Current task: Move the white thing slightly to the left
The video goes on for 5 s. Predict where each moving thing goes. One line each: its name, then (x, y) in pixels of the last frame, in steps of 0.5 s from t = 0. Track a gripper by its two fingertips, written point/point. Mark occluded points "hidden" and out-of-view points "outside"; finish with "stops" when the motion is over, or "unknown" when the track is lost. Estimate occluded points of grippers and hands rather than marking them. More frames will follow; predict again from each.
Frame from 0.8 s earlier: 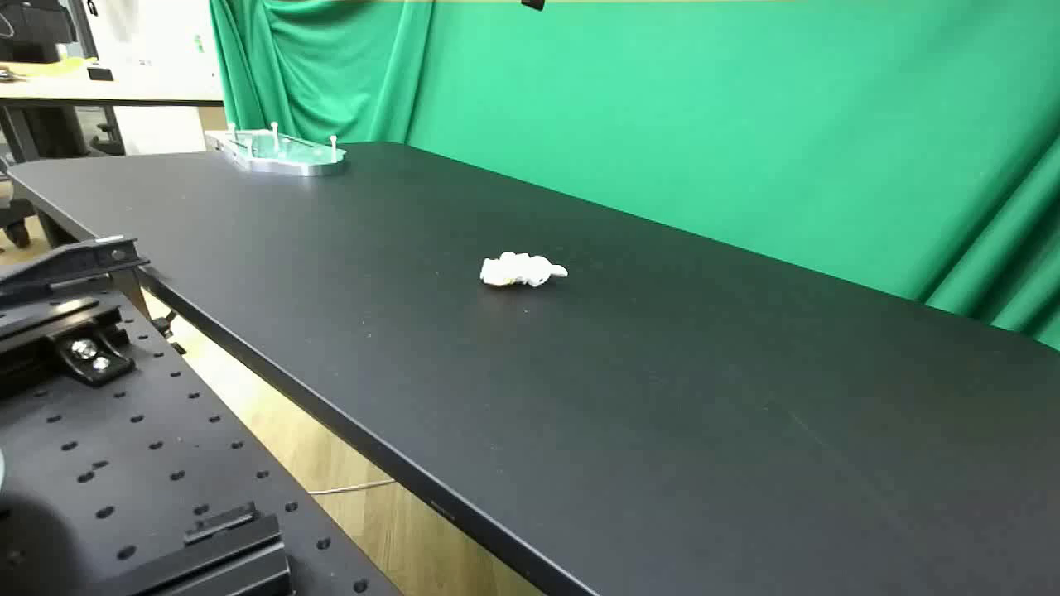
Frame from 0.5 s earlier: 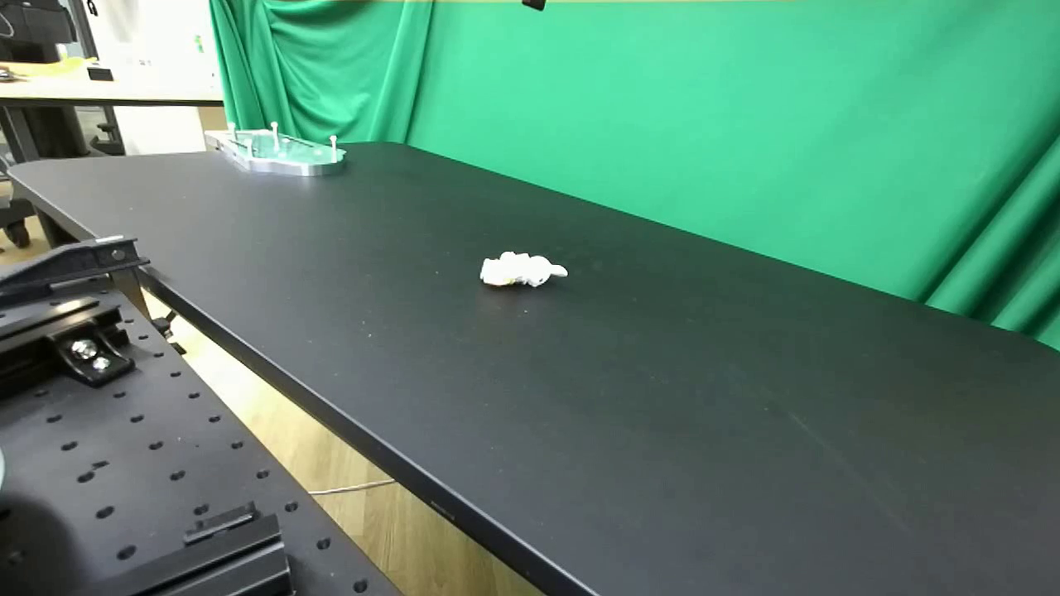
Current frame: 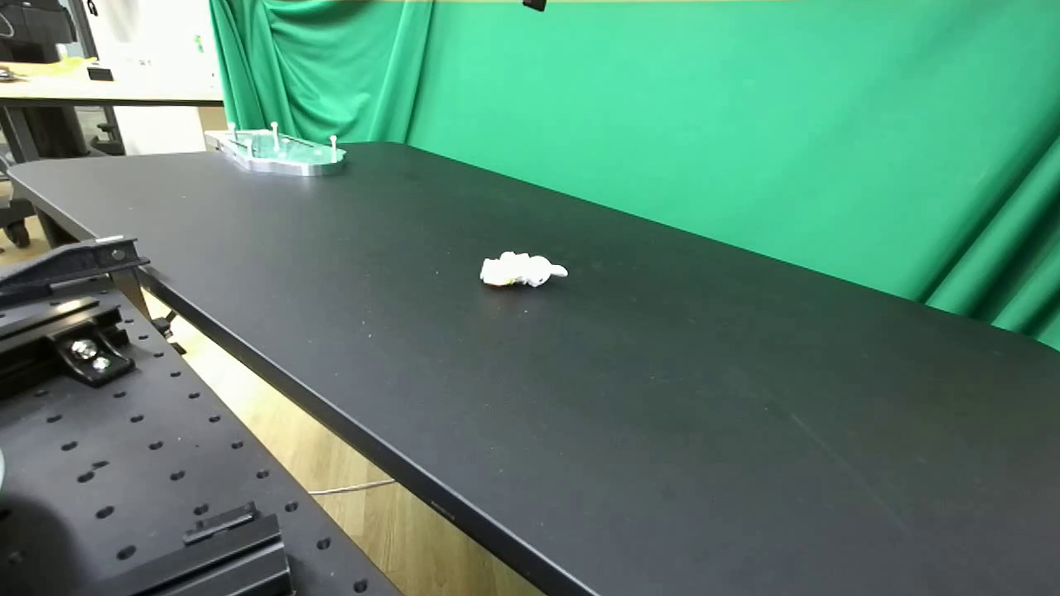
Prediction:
gripper: (538, 6)/outside (624, 65)/(561, 55) (662, 160)/(610, 144) (623, 231)/(583, 204) (590, 251)/(558, 220) (556, 260)/(533, 226) (540, 260)/(523, 226) (531, 252)/(511, 220) (509, 217)/(490, 190) (503, 221)/(495, 194) (497, 223)/(497, 192)

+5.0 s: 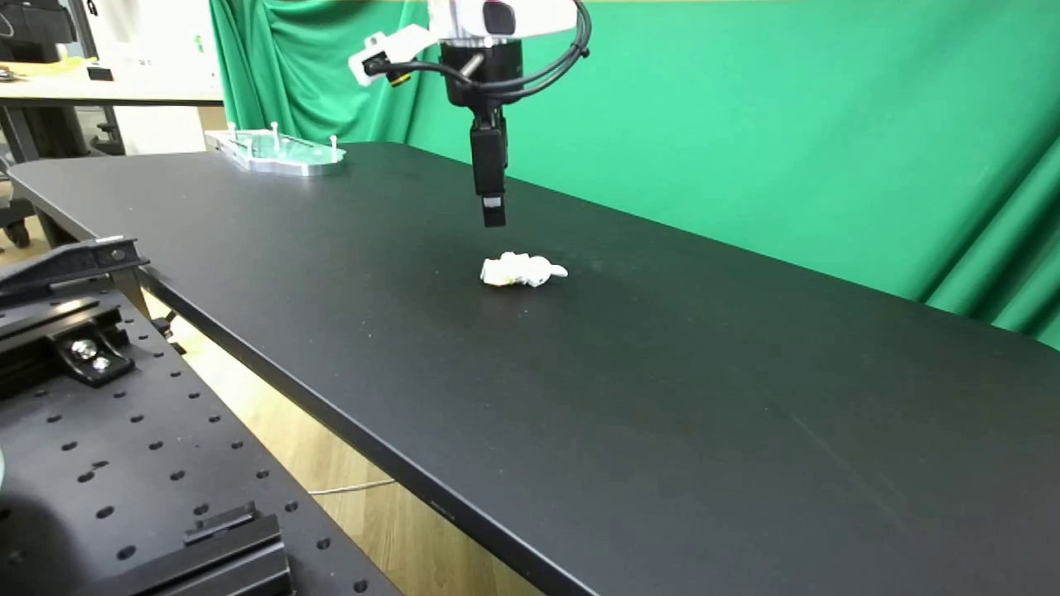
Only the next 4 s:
small white plush toy: (522, 270) (522, 270) (522, 270) (522, 270) (519, 267) (513, 262) (503, 243) (488, 225) (477, 233)
gripper: (497, 223)/(497, 192) (500, 229)/(499, 198) (511, 236)/(506, 202) (544, 270)/(537, 235) (551, 294)/(542, 262) (543, 287)/(538, 274) (536, 264)/(529, 253) (513, 238)/(500, 229) (509, 244)/(480, 233)

